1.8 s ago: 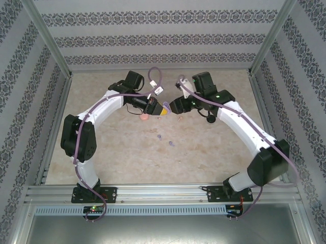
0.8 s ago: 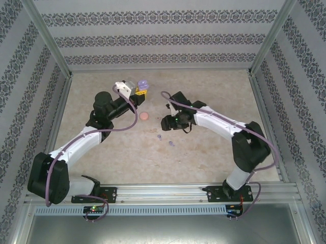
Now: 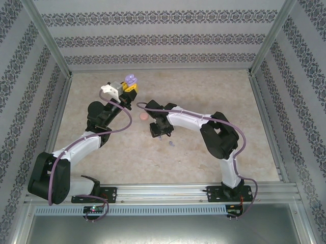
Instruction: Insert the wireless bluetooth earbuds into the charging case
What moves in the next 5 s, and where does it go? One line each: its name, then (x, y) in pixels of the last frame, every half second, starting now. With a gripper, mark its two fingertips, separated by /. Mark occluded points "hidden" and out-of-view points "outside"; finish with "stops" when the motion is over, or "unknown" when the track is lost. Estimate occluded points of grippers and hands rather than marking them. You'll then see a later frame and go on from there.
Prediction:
purple charging case: (131, 80) (131, 81) (130, 81) (130, 81) (131, 81) (133, 83) (142, 90) (156, 94) (164, 93) stops
robot's left gripper: (133, 82)/(135, 84) (132, 82)/(134, 84) (132, 83)/(135, 85) (132, 83)/(135, 85) (132, 84)/(135, 85) (135, 85)/(137, 87) (141, 91)/(143, 94) (159, 97)/(161, 99) (166, 96)/(167, 98) stops
robot's right gripper: (156, 134)/(163, 132) (157, 137)/(163, 134) (157, 136)/(162, 135) (158, 136)/(162, 135) (158, 136)/(161, 135) (163, 123)/(166, 123) (172, 96)/(175, 96) (173, 81)/(177, 80) (166, 90)/(170, 88) (165, 91)/(168, 89) (163, 91)/(167, 89)

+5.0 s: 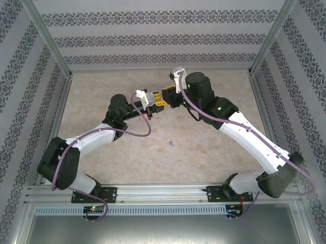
robot's left gripper: (167, 98)/(168, 101) (167, 98)/(168, 101) (168, 98)/(169, 101) (169, 95)/(170, 98) (169, 95)/(170, 98) (169, 95)/(170, 98) (169, 95)/(170, 98) (169, 96)/(170, 99) (168, 94)/(169, 97) (162, 94)/(163, 97) (160, 94)/(161, 96)
robot's right gripper: (163, 91)/(167, 89) (164, 92)/(167, 90) (169, 90)/(172, 89) (168, 90)/(171, 88) (167, 89)/(170, 87) (166, 89)/(169, 87) (166, 89)/(169, 88) (165, 90)/(168, 89) (180, 85)/(182, 85) (187, 118)/(190, 118) (189, 142)/(192, 143)

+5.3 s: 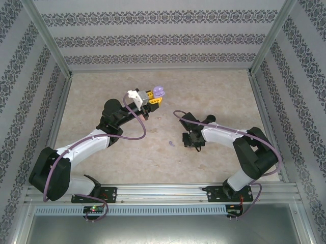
purple charging case: (158, 92) (158, 92) (159, 92) (161, 94) (161, 94) (161, 94) (161, 94) (161, 94) (160, 93) (163, 92) (167, 92)
robot's left gripper: (160, 94)/(161, 97) (160, 95)/(161, 97) (160, 95)/(162, 97) (161, 96)/(163, 99) (162, 97)/(164, 99) (162, 97)/(164, 99) (162, 97)/(164, 100) (163, 97)/(164, 99) (162, 96)/(163, 98) (164, 96)/(166, 99) (168, 95)/(169, 98)
robot's right gripper: (188, 144)/(192, 144) (184, 143)/(192, 144) (187, 144)/(195, 146) (187, 143)/(194, 145) (188, 144)/(193, 145) (187, 145)/(192, 146) (188, 145)/(192, 146) (188, 141)/(190, 141) (183, 102)/(186, 103) (180, 79)/(183, 79) (172, 85)/(175, 84)

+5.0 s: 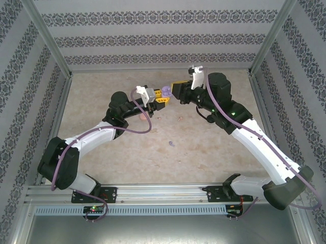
purple charging case: (167, 91) (167, 92) (167, 92) (167, 92) (166, 93) (161, 96) (157, 100) (154, 104) (152, 104) stops
purple earbud: hidden hidden hidden hidden hidden (159, 99) (155, 102) (152, 106) (151, 106) stops
robot's left gripper: (168, 95)/(169, 97) (168, 95)/(169, 98) (168, 95)/(169, 98) (168, 95)/(169, 98) (168, 95)/(169, 98) (162, 99)/(164, 101) (156, 105)/(158, 108) (155, 106)/(157, 109) (154, 106)/(156, 109) stops
robot's right gripper: (172, 85)/(175, 84) (167, 89)/(169, 88) (166, 90)/(169, 89) (164, 93)/(167, 91) (158, 96)/(167, 91) (190, 89)/(201, 91) (180, 131)/(190, 133) (173, 137)/(182, 138) (170, 142)/(179, 142) (167, 141)/(173, 141) (168, 143)/(173, 143)

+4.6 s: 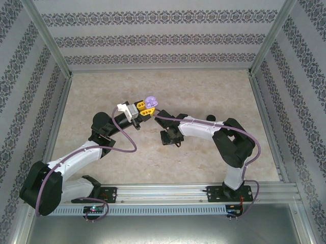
purple charging case: (151, 102) (151, 102) (151, 103) (152, 102) (156, 98) (161, 95) stops
purple earbud: (149, 105) (149, 105) (149, 105) (150, 104) (154, 100) (159, 97) stops
purple earbud: (172, 144) hidden hidden hidden hidden hidden hidden hidden hidden (162, 92) (163, 94)
robot's left gripper: (152, 104)/(154, 107) (153, 104)/(154, 107) (153, 104)/(154, 107) (153, 104)/(155, 107) (159, 101)/(160, 104) (163, 97)/(164, 99) stops
robot's right gripper: (167, 142)/(172, 141) (168, 143)/(173, 143) (171, 142)/(173, 142) (180, 120)/(182, 120) (182, 84)/(184, 84) (171, 85)/(172, 86) (165, 88)/(167, 89) (163, 92)/(165, 93) (167, 87)/(168, 87) (164, 89)/(165, 89) (165, 90)/(166, 90)

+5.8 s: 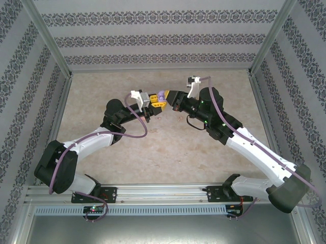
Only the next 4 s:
purple charging case: (162, 96) (162, 94) (161, 93) (161, 92) (163, 95) (168, 98) (179, 103) (201, 114) (207, 125)
robot's left gripper: (165, 99)/(166, 102) (164, 97)/(166, 100) (162, 94)/(164, 97) (162, 94)/(164, 97) (165, 99)/(166, 102) (169, 101)/(170, 104) (178, 95)/(179, 96) (201, 117)/(202, 117) (206, 133)/(208, 133)
robot's right gripper: (166, 93)/(167, 94) (166, 95)/(168, 95) (165, 94)/(174, 96) (173, 91)/(182, 94) (166, 76)/(167, 76) (169, 93)/(169, 94) (205, 102)/(208, 104) (217, 107)/(224, 112) (217, 105)/(224, 111)

